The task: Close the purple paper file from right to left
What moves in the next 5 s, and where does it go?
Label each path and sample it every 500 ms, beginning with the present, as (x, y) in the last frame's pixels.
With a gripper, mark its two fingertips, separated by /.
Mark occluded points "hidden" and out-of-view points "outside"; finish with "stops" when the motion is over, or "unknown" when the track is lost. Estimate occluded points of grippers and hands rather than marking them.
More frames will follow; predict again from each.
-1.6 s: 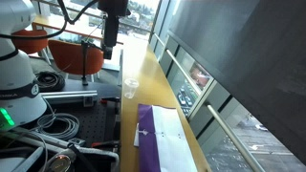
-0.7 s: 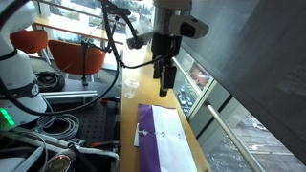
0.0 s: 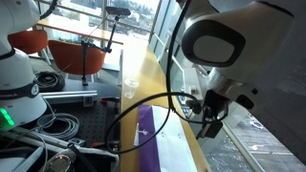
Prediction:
purple paper file: (164, 142) (164, 142) (164, 142) (164, 142) (165, 142) (165, 142) (167, 136) (165, 126) (165, 124) (173, 130) (175, 143)
gripper: (200, 136)/(196, 114) outside/(204, 151) outside/(189, 160) outside/(172, 160) outside/(171, 162) outside/(169, 162) (169, 169)/(170, 162) (176, 148)/(176, 148) (195, 130)/(195, 130) (205, 118)/(205, 117) (197, 135)/(197, 135)

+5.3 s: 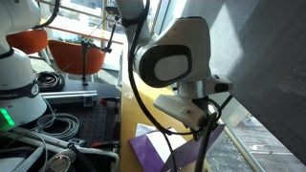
purple paper file: (176, 150) (174, 150) (173, 147) (172, 144) (170, 141) (167, 138) (164, 136) (163, 136) (163, 136) (162, 136) (160, 139)
gripper: (197, 139)/(197, 139) (202, 134)/(201, 133) (201, 128)/(200, 128) (197, 121)/(197, 121) (192, 121)/(192, 121) (185, 120)/(185, 120) (176, 124)/(171, 122) (177, 128)/(165, 121) (175, 130)/(163, 121) (173, 123)/(166, 112) (175, 111)/(171, 98)

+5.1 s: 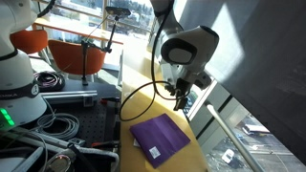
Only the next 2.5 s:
gripper: (175, 110)/(172, 97) (178, 114)/(176, 99) (176, 112)/(172, 99) (165, 91)/(162, 82) (172, 73)/(168, 64) (175, 68)/(172, 56)

